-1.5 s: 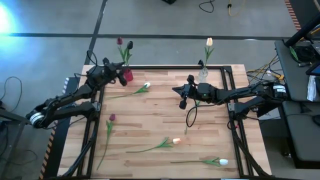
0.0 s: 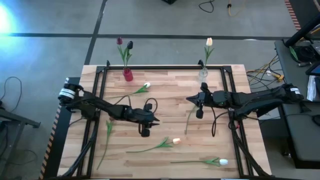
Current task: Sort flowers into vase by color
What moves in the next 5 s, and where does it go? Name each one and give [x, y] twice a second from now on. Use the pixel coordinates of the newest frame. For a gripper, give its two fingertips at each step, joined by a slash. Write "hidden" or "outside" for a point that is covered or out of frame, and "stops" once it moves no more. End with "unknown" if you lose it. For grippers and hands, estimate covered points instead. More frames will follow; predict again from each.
white tulip: [133, 92] [133, 92] [133, 92] [133, 92] [138, 90] [150, 85] [154, 81] [154, 82] [154, 82] [175, 74] [196, 66]
robot's left gripper: [160, 121]/[159, 124] [151, 114]/[152, 117] [143, 95]/[143, 96] [136, 90]/[137, 94] [139, 91]/[140, 92] [155, 86]/[155, 86] [156, 82]/[156, 82] [157, 84]/[157, 84] [157, 84]/[157, 84] [157, 80]/[157, 85] [157, 79]/[158, 85]
robot's right gripper: [187, 98]/[187, 98] [187, 101]/[187, 101] [187, 102]/[187, 102] [187, 102]/[187, 102] [184, 103]/[184, 103] [172, 94]/[172, 94] [159, 86]/[161, 82] [156, 82]/[159, 77] [155, 80]/[156, 78] [159, 75]/[159, 75] [189, 63]/[189, 63]

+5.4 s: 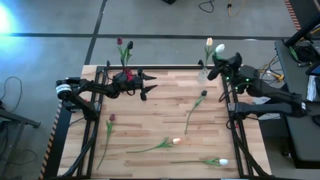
white tulip: [213, 60] [212, 59] [211, 59] [207, 59] [203, 60] [200, 63] stops
robot's left gripper: [157, 78]/[158, 85] [157, 78]/[158, 84] [157, 78]/[158, 84] [157, 79]/[158, 85] [157, 80]/[158, 86] [157, 80]/[158, 86] [153, 92]/[153, 93] [140, 107]/[140, 107] [117, 126]/[117, 126] [111, 126]/[114, 129] [108, 129]/[111, 131]
robot's right gripper: [214, 56]/[215, 56] [215, 56]/[216, 56] [212, 55]/[212, 55] [208, 52]/[209, 52] [204, 54]/[207, 53] [208, 52]/[214, 50] [206, 62]/[208, 60] [201, 74]/[201, 74] [198, 82]/[198, 82] stops

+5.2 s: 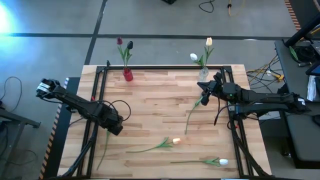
purple tulip: [107, 137] [108, 137] [124, 123] [137, 105] [136, 73] [120, 61] [117, 59] [118, 58] [119, 57] [122, 58] [125, 61]
robot's left gripper: [109, 129]/[112, 131] [109, 131]/[112, 133] [119, 125]/[120, 125] [144, 101]/[144, 101] [138, 71]/[138, 71] [120, 58]/[120, 58] [117, 57]/[117, 57] [119, 57]/[119, 57] [116, 53]/[117, 53] [119, 55]/[124, 58] [124, 62]/[130, 67]

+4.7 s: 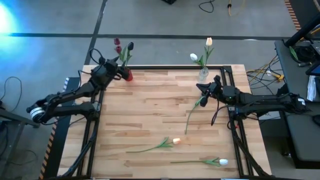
purple tulip: [123, 60] [126, 62] [128, 64] [130, 66] stops
pale pink tulip: [158, 145] [158, 145] [158, 145] [158, 145] [158, 145] [158, 145] [159, 143] [159, 129] [160, 111] [164, 96] [167, 96]
robot's left gripper: [120, 57]/[126, 60] [127, 67]/[133, 72] [138, 89]/[140, 96] [144, 116]/[143, 122] [156, 131]/[155, 137] [163, 144]/[162, 152] [164, 142]/[163, 148] [163, 136]/[163, 136] [162, 110]/[162, 110] [167, 95]/[167, 95] [171, 95]/[171, 95]
robot's right gripper: [196, 84]/[197, 84] [198, 92]/[198, 91] [196, 98]/[199, 94] [196, 99]/[199, 94] [196, 99]/[199, 94] [196, 99]/[199, 94] [196, 99]/[199, 94] [195, 101]/[197, 96] [186, 104]/[187, 98] [173, 100]/[174, 94] [167, 95]/[170, 89]

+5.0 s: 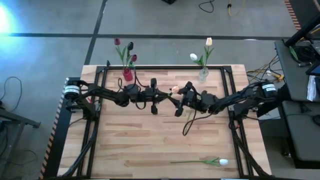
pale pink tulip: [167, 96] [166, 96] [179, 88] [204, 72] [221, 59] [215, 57] [214, 57] [211, 60] [210, 63] stops
robot's left gripper: [171, 95]/[171, 95] [170, 94]/[170, 94] [167, 90]/[168, 96] [161, 90]/[162, 97] stops
robot's right gripper: [167, 95]/[170, 89] [168, 92]/[168, 92] [181, 82]/[181, 82] [212, 65]/[212, 65] [222, 56]/[222, 56] [217, 53]/[217, 53] [215, 53]/[215, 53] [213, 53]/[217, 52] [214, 53]/[222, 50] [221, 49]/[224, 48] [219, 51]/[219, 51]

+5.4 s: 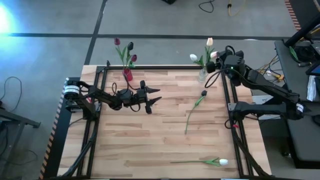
pale pink tulip: [209, 65] [210, 59] [208, 57] stops
black tulip: [194, 109] [194, 109] [194, 109] [194, 107] [194, 106] [194, 105] [194, 105] [193, 105] [190, 105] [179, 99] [168, 93]
robot's left gripper: [160, 90]/[162, 96] [167, 96]/[168, 101] [183, 110]/[183, 112] [191, 111]/[191, 113] [194, 107]/[196, 113] [194, 100]/[196, 105] [194, 98]/[197, 103] [194, 101]/[195, 105] [194, 108]/[194, 108] [190, 108]/[190, 108] [176, 98]/[176, 98]
robot's right gripper: [218, 53]/[218, 53] [226, 54]/[226, 54] [224, 65]/[224, 65] [224, 68]/[224, 68] [223, 69]/[223, 69] [223, 69]/[223, 69] [222, 68]/[222, 68] stops

